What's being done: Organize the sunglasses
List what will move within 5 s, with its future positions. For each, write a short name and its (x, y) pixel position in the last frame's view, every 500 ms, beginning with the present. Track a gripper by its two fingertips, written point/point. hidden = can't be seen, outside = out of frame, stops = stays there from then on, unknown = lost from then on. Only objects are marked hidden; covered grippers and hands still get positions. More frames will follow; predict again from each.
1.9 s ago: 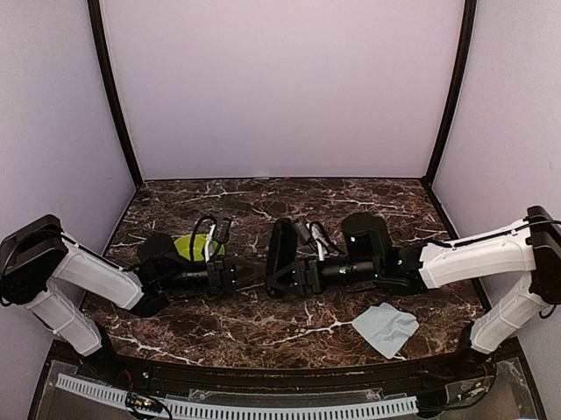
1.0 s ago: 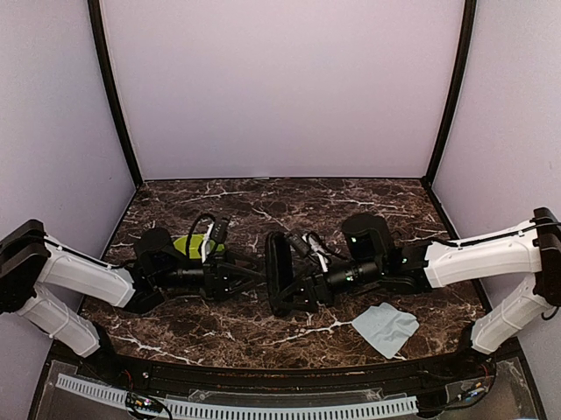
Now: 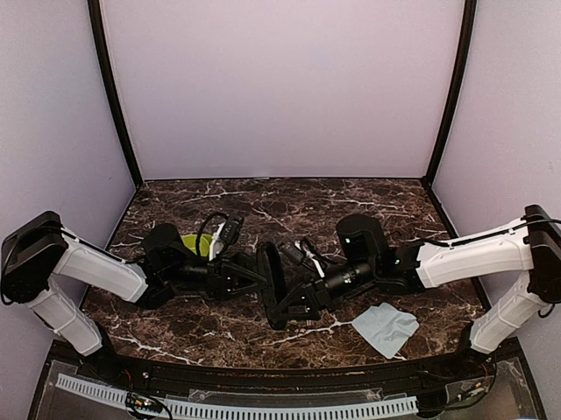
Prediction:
black glasses case with tan lining: (272, 285) (271, 277) (270, 274) (273, 277) (279, 278) (282, 277) (284, 278) (287, 278) (286, 274) (281, 271) (265, 286)
robot's left gripper: (273, 274)/(266, 284) (269, 266)/(265, 275) (268, 265)/(267, 273) (269, 271)/(266, 281) (270, 271)/(266, 282) (267, 280)/(264, 290) (269, 280)/(269, 289) (272, 276)/(273, 284) (270, 274)/(273, 282) (236, 272)/(250, 282) (195, 266)/(219, 268)
robot's right gripper: (274, 316)/(275, 306) (272, 308)/(277, 295) (269, 290)/(279, 280) (277, 291)/(281, 284) (289, 281)/(291, 275) (300, 267)/(308, 264) (300, 269)/(311, 264) (298, 273)/(308, 267) (298, 272)/(302, 269) (305, 263)/(308, 261) (271, 282)/(272, 278)

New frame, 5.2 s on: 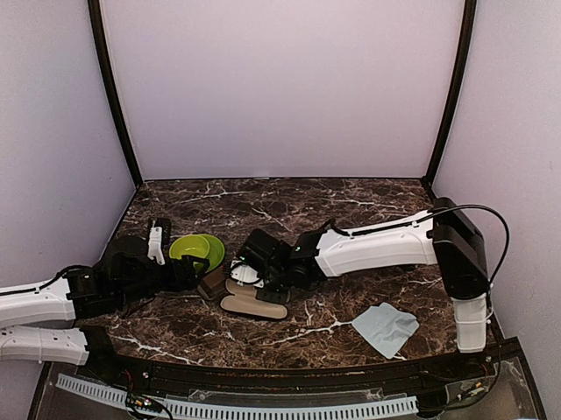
light blue cleaning cloth: (386, 329) (386, 329) (386, 329) (386, 329) (373, 330) (321, 335) (302, 335) (302, 336) (302, 335) stops
robot's left gripper: (184, 263)/(208, 262) (184, 265)/(210, 265) (203, 265)/(228, 269) (209, 262)/(234, 266) (209, 262)/(234, 266) (206, 257)/(232, 261) (228, 258)/(252, 268) (286, 288)/(296, 301) (287, 304)/(295, 316) (283, 302)/(293, 314) (282, 305)/(291, 316)
robot's right gripper: (265, 285)/(265, 281) (263, 288)/(269, 264) (337, 280)/(357, 266) (348, 325)/(364, 318) (346, 325)/(351, 323) (284, 339)/(286, 337) (292, 340)/(304, 326) (328, 320)/(340, 315) (328, 320)/(338, 317) (328, 319)/(332, 317) (330, 315)/(330, 315)

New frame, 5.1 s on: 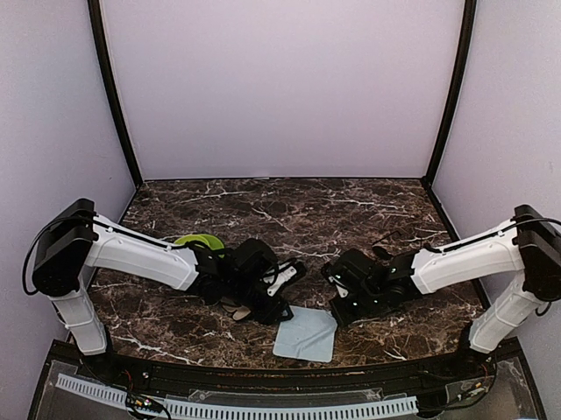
robot's left gripper: (282, 306)/(291, 316) (291, 299)/(298, 307) (292, 301)/(298, 308) (295, 302)/(299, 308) (297, 305)/(297, 306) (290, 303)/(291, 304) (290, 308)/(291, 309) (293, 316)/(294, 317) (291, 327)/(291, 328) (290, 331)/(291, 332) (286, 335)/(289, 340)
robot's right gripper: (334, 313)/(334, 313) (339, 306)/(339, 306) (341, 306)/(341, 305) (342, 308)/(342, 307) (340, 306)/(341, 306) (339, 303)/(339, 303) (342, 308)/(342, 308) (339, 320)/(339, 320) (341, 329)/(341, 329) (341, 333)/(342, 332) (338, 338)/(342, 335)

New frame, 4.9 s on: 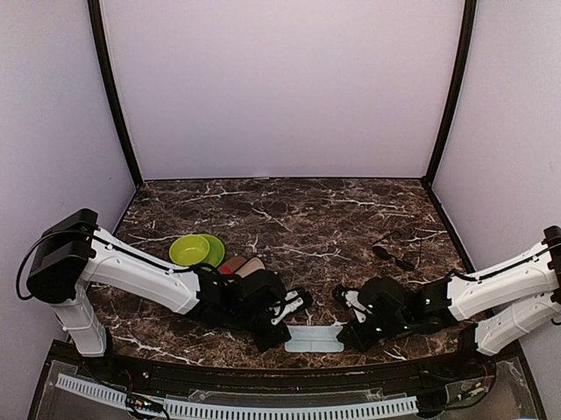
robot's left gripper: (287, 335)/(289, 339) (286, 341)/(289, 346) (286, 336)/(291, 345) (290, 327)/(297, 335) (292, 335)/(296, 342) (291, 342)/(295, 347) (293, 345)/(296, 351) (292, 347)/(296, 355) (286, 316)/(294, 326) (287, 315)/(295, 325) (286, 321)/(293, 329)
robot's right gripper: (338, 338)/(342, 335) (338, 343)/(343, 339) (339, 335)/(344, 331) (333, 334)/(338, 331) (330, 339)/(335, 336) (330, 341)/(334, 339) (334, 347)/(338, 345) (333, 345)/(340, 340) (340, 323)/(351, 319) (338, 329)/(347, 325) (334, 328)/(341, 325)

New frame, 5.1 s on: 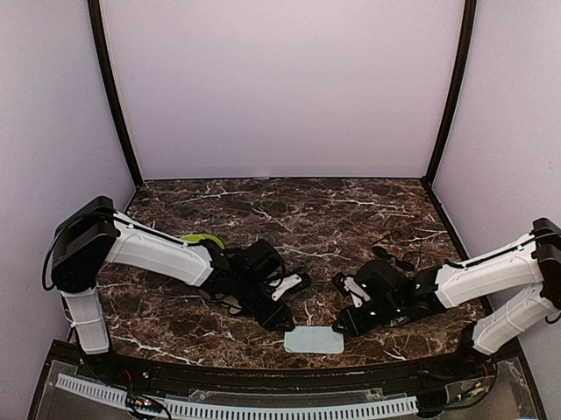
black glasses case with tan lining: (246, 288) (246, 288) (246, 288) (246, 288) (254, 291) (266, 294) stops
robot's left gripper: (286, 321)/(293, 329) (286, 321)/(292, 329) (280, 282)/(291, 293) (269, 284)/(278, 291) (280, 299)/(282, 302) (287, 304)/(289, 311) (282, 298)/(286, 313) (283, 302)/(289, 313) (284, 314)/(291, 325) (286, 321)/(291, 331) (286, 326)/(289, 331)

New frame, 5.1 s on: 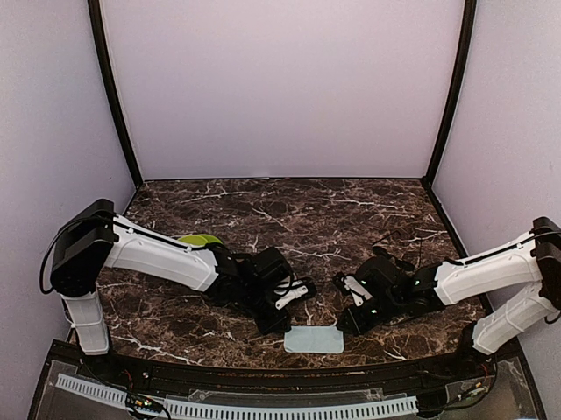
light blue cleaning cloth: (314, 339) (314, 339) (298, 319) (279, 305) (270, 298) stops
robot's left gripper: (287, 327)/(289, 331) (290, 329)/(290, 330) (276, 317)/(276, 318) (249, 297)/(250, 297) (241, 291)/(242, 291) (241, 290)/(241, 291) (241, 284)/(241, 284) (242, 289)/(242, 289) (243, 292)/(244, 292) (244, 295)/(244, 295) (245, 298)/(245, 298)
robot's right gripper: (338, 326)/(341, 325) (339, 325)/(339, 325) (320, 304)/(320, 304) (293, 284)/(293, 284) (290, 279)/(291, 279) (288, 275)/(289, 275) (288, 276)/(288, 276) (289, 280)/(289, 280) (288, 282)/(288, 282) (289, 285)/(289, 284) (290, 289)/(290, 289)

